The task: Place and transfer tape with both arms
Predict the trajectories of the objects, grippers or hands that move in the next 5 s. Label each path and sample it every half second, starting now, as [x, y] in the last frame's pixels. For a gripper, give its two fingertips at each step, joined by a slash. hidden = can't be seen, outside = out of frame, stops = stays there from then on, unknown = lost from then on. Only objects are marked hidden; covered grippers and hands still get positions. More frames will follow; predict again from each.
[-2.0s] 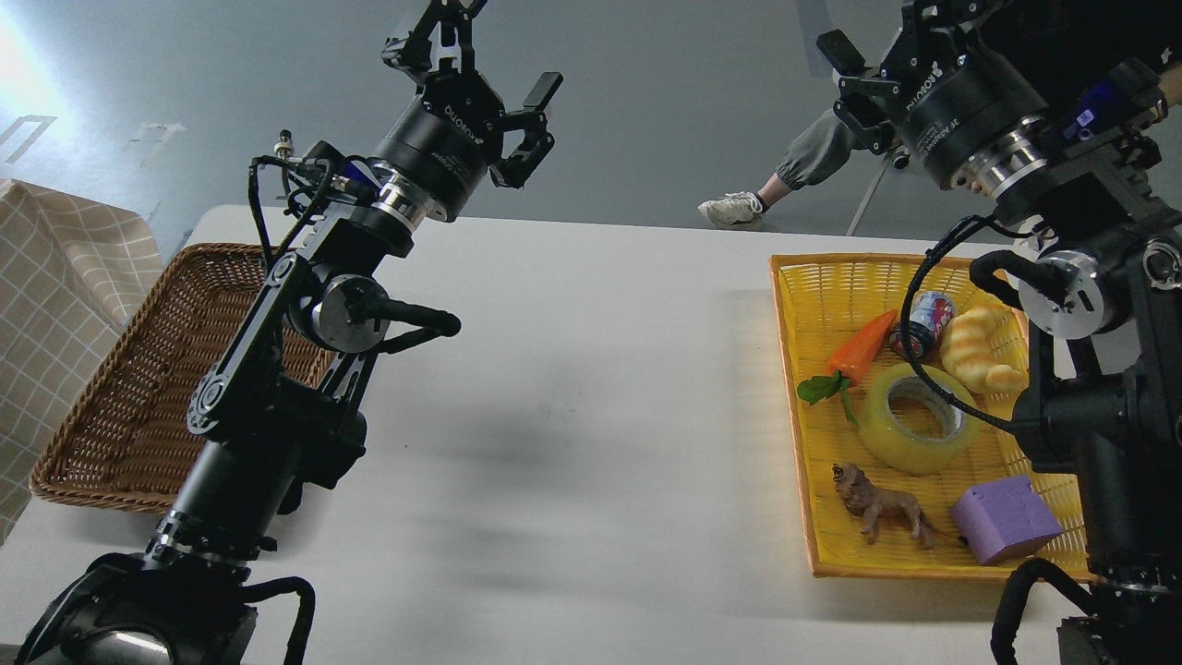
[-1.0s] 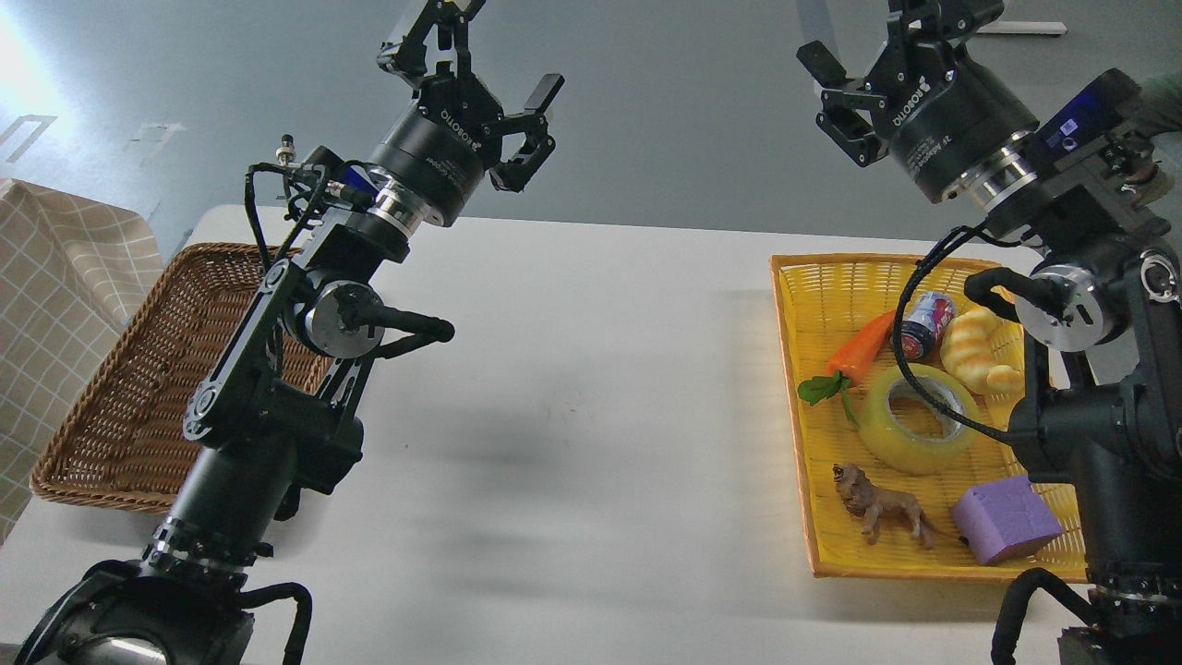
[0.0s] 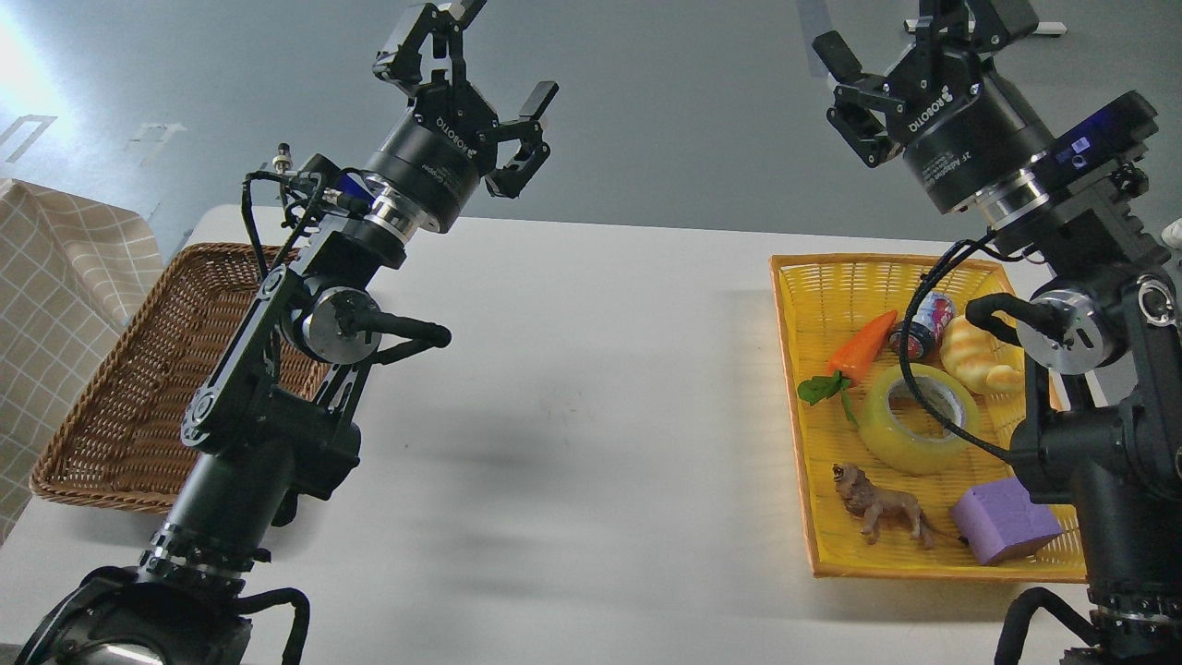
robot's left gripper: outside/[542, 78] outside/[545, 79] outside/[547, 78] outside/[539, 69] outside/[530, 68] outside/[526, 70] outside/[519, 79] [449, 4]/[515, 87] [449, 8]/[513, 90] [448, 13]/[512, 95] [439, 11]/[504, 93]
robot's right gripper: outside/[826, 31] outside/[826, 32] outside/[823, 30] outside/[804, 70] [932, 59]/[932, 128] [960, 189]/[1013, 217] [1035, 161]/[1072, 207] [1027, 212]/[1083, 241] [976, 330]/[1050, 337] [940, 376]/[1011, 384] [926, 397]/[989, 403]

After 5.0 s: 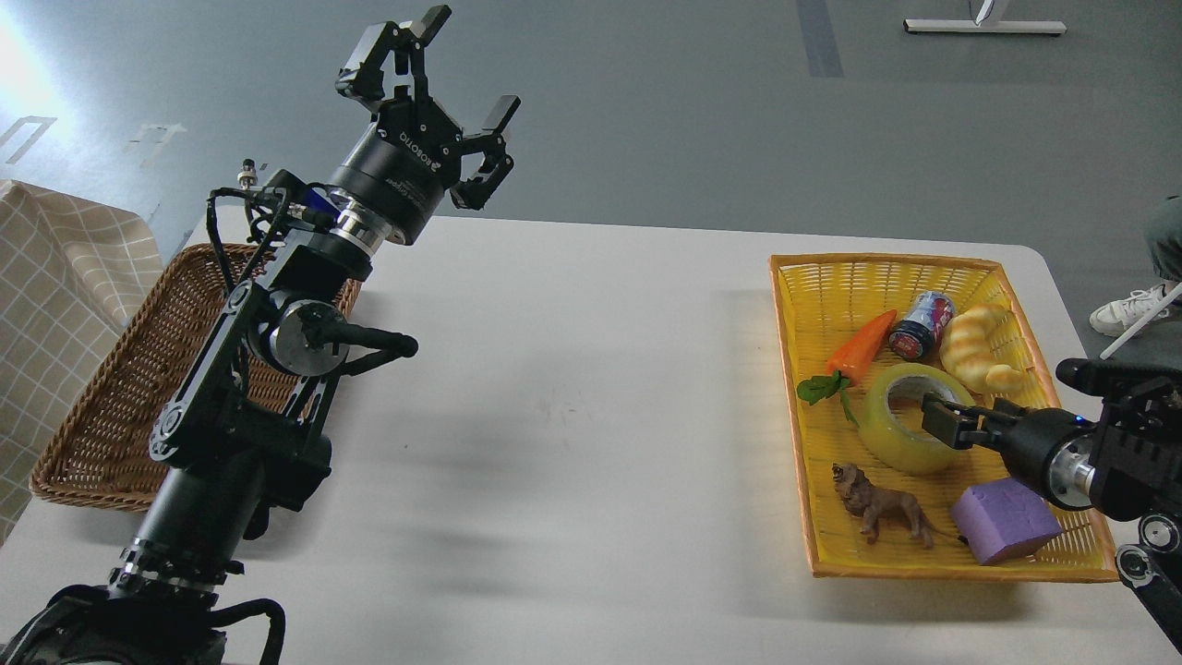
yellow tape roll: [920, 417] [920, 417] [916, 423] [918, 410] [904, 339] [755, 229] [585, 320] [589, 376] [591, 397] [593, 403] [593, 410]
robot's left gripper: [438, 11]/[504, 93] [431, 10]/[497, 92] [429, 11]/[494, 93] [429, 12]/[494, 94] [426, 12]/[491, 94] [423, 7]/[489, 90] [409, 1]/[476, 84] outside/[451, 77] stops
robot's right gripper: [926, 398]/[989, 403] [939, 407]/[980, 410] [948, 416]/[952, 417] [954, 407]/[954, 407] [957, 310]/[957, 310] [785, 211]/[785, 211] [604, 294]/[604, 294] [617, 355]/[617, 355] [618, 375]/[618, 375] [620, 381]/[620, 381] [611, 391]/[628, 384]

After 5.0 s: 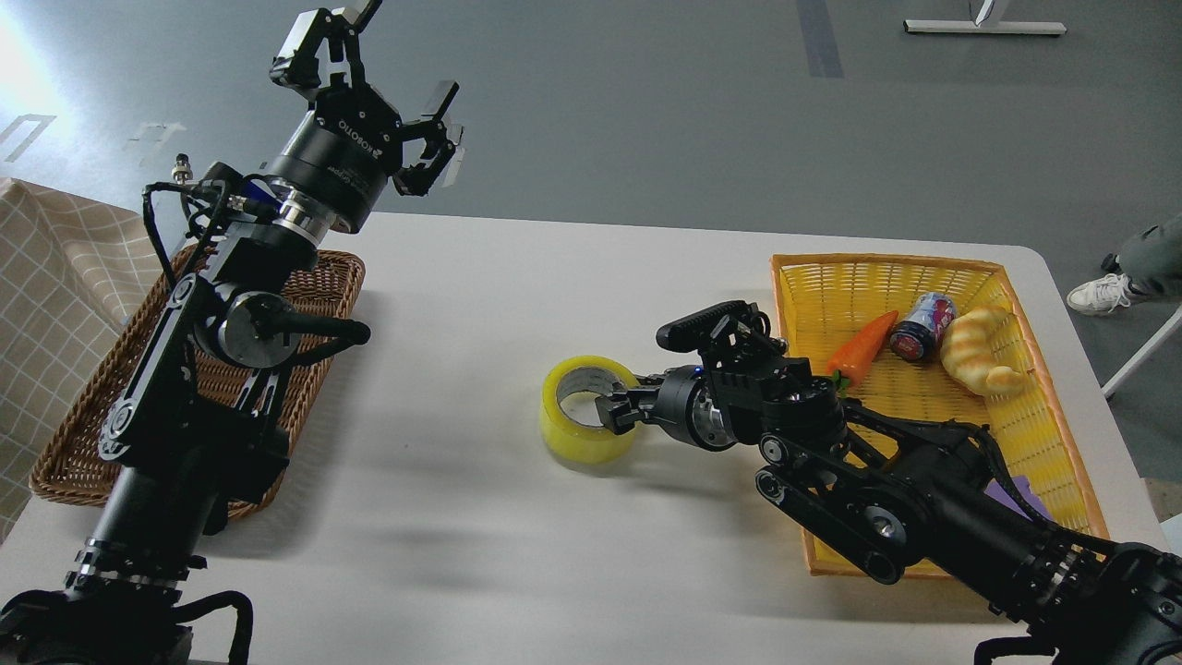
robot's left gripper: outside/[442, 78] outside/[435, 79] outside/[429, 81] outside/[426, 81] [383, 3]/[454, 87] [411, 18]/[489, 94] [447, 11]/[503, 95] [580, 76]/[560, 136] [591, 195]/[529, 199] [574, 278]/[512, 258] [640, 306]/[578, 281]
robot's right gripper: [611, 390]/[628, 384] [611, 403]/[632, 395] [596, 372]/[661, 355] [604, 212]/[669, 223] outside/[803, 54] outside outside stops

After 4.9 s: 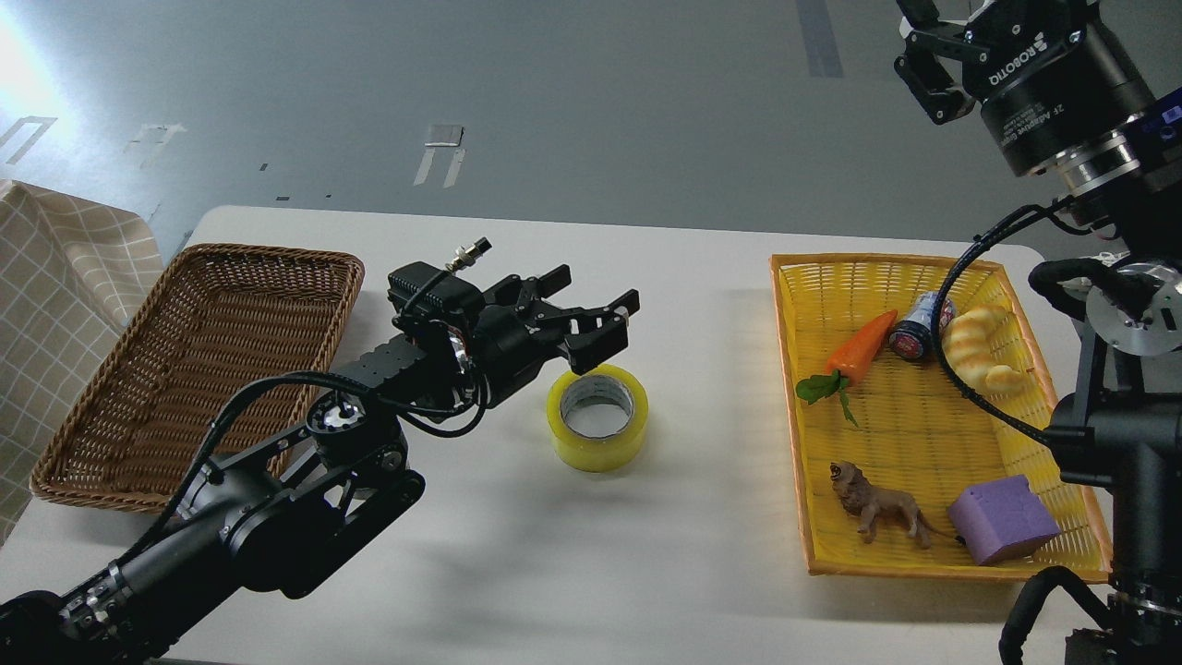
yellow tape roll: [598, 417] [598, 417] [598, 417] [598, 417] [598, 417] [598, 417] [598, 417] [597, 418] [595, 419] [574, 361] [470, 312]
robot's left gripper: [634, 294]/[571, 271] [622, 335]/[559, 311] [598, 369]/[539, 334] [601, 377]/[542, 342] [586, 385]/[529, 351] [591, 394]/[535, 361] [586, 406]/[533, 373] [571, 397]/[558, 390] [576, 389]/[576, 389] [559, 333]/[559, 333] [433, 254]/[433, 254]
robot's right gripper: outside outside outside outside outside outside/[895, 17] outside/[894, 33] outside/[891, 62] outside/[890, 78] outside/[889, 84] [949, 2]/[875, 94]

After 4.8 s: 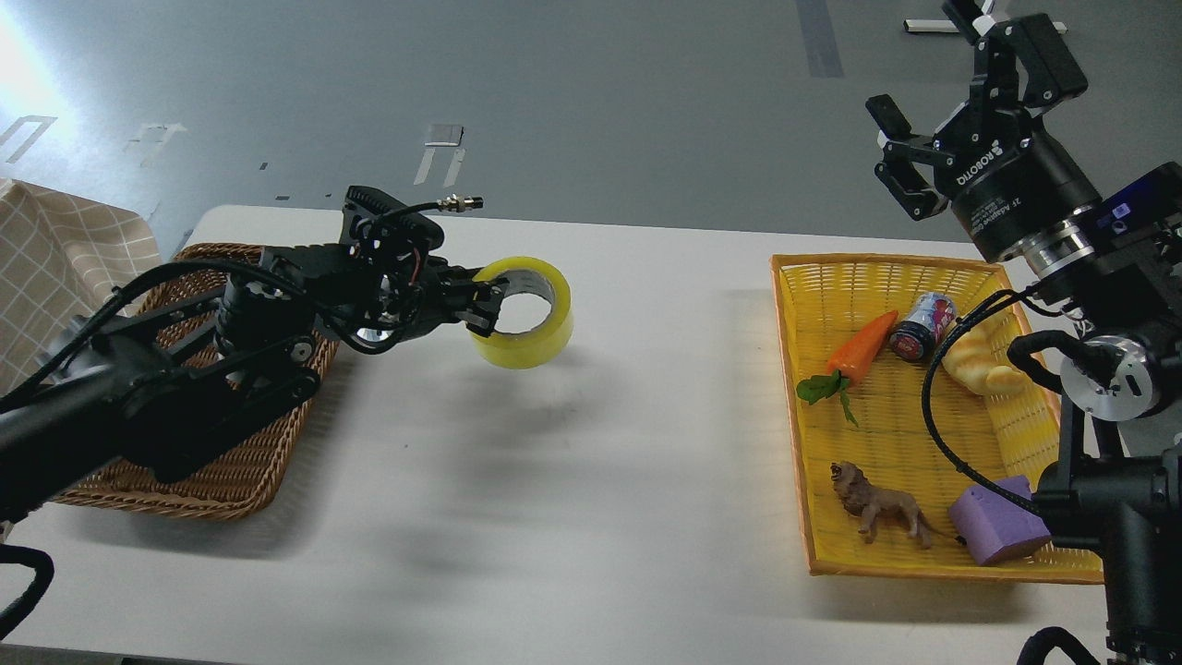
yellow tape roll: [519, 312] [389, 313] [260, 314] [215, 337] [207, 364] [208, 370] [205, 372] [201, 375] stops
robot's left gripper: [497, 280]/[497, 280] [308, 222]/[308, 222] [191, 261]/[191, 261] [188, 320]/[188, 320] [176, 343]/[176, 343] [175, 346]/[175, 346] [184, 347]/[173, 344] [186, 350]/[137, 340] [202, 271]/[136, 272] [258, 61]/[241, 118] outside/[444, 75]
robot's right gripper: [953, 1]/[879, 92] [944, 5]/[871, 97] [902, 27]/[838, 116] [892, 48]/[832, 135] [870, 55]/[814, 141] [866, 58]/[811, 144] [865, 65]/[811, 150] [865, 85]/[811, 167] [866, 87]/[813, 169] [867, 85]/[813, 167] [873, 66]/[817, 151]

